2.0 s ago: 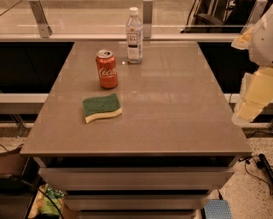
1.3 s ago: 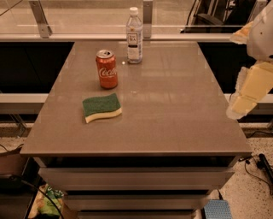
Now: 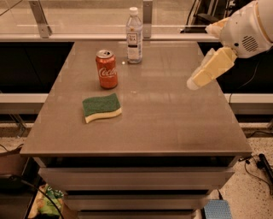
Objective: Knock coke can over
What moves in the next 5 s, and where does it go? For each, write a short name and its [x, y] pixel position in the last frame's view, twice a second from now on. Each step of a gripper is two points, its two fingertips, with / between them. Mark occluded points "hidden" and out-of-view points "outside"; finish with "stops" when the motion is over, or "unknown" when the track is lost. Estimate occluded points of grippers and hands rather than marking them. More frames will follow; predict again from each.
robot gripper: [191, 85]/[207, 29] [187, 85]/[204, 29] [176, 86]/[194, 32] [161, 90]/[178, 38] [148, 91]/[165, 43] [138, 89]/[155, 43] [130, 89]/[148, 46] [121, 91]/[139, 50] [113, 91]/[131, 50] [110, 87]/[128, 49] [107, 83]/[125, 47]

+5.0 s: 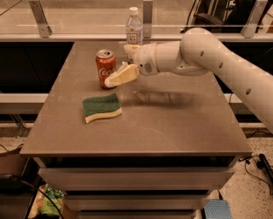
red Coca-Cola can: [107, 69] [107, 69] [107, 69] [107, 69] [107, 69] [107, 69] [105, 70] [104, 70] [103, 71] [110, 69] [118, 66]
robot gripper: [107, 83]/[125, 47] [104, 82]/[124, 50] [101, 82]/[122, 53] [98, 81]/[121, 53] [95, 81]/[119, 53] [95, 75]/[110, 57] [95, 72]/[105, 59] [94, 72]/[104, 59] [93, 72]/[102, 60] [99, 70]/[109, 58] [107, 68]/[117, 56]

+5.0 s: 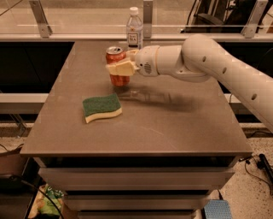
red Coca-Cola can: [118, 66] [123, 62] [125, 57] [128, 56] [132, 56] [136, 59] [140, 61] [142, 63] [143, 65] [142, 69] [141, 74]
robot gripper: [107, 68]/[117, 56] [112, 63]/[121, 52] [113, 59]/[122, 48] [115, 58]/[124, 47] [119, 59]/[128, 49] [123, 63]/[131, 51] [125, 65]/[134, 53] [128, 68]/[136, 56] [131, 71]/[138, 59] [131, 76]/[137, 63] [131, 81]/[137, 69]

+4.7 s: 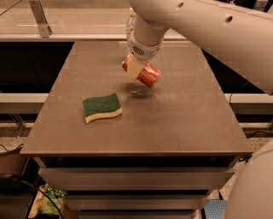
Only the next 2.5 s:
red Coca-Cola can: [142, 71] [141, 75] [141, 79] stops
robot gripper: [130, 77]/[137, 65] [131, 83]/[138, 70] [132, 87]/[138, 74] [132, 89]/[139, 77] [132, 89]/[139, 77] [132, 88]/[140, 73]

